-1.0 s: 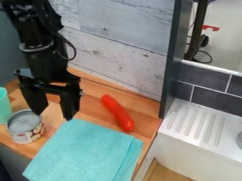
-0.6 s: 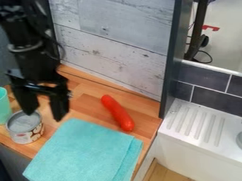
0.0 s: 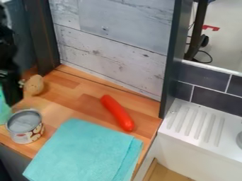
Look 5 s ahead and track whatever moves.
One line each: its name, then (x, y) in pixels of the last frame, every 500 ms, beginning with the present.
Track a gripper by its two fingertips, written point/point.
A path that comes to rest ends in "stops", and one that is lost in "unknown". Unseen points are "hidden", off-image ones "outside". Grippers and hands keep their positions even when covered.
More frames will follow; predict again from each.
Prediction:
mint green plastic cup: (0, 106) (0, 106) (0, 106) (0, 106) (0, 108) (0, 107) (0, 105) (33, 99) (65, 93) (80, 89) (82, 87)
black robot gripper: (0, 101)/(10, 107) (0, 95)/(3, 100) (0, 100)/(5, 105) (0, 102)/(0, 107) (0, 101)/(2, 107) (0, 105)/(0, 108) (0, 104)/(1, 106) (32, 97)/(35, 100) (65, 90)/(68, 93) (79, 85)/(85, 89) (80, 79)/(89, 85)

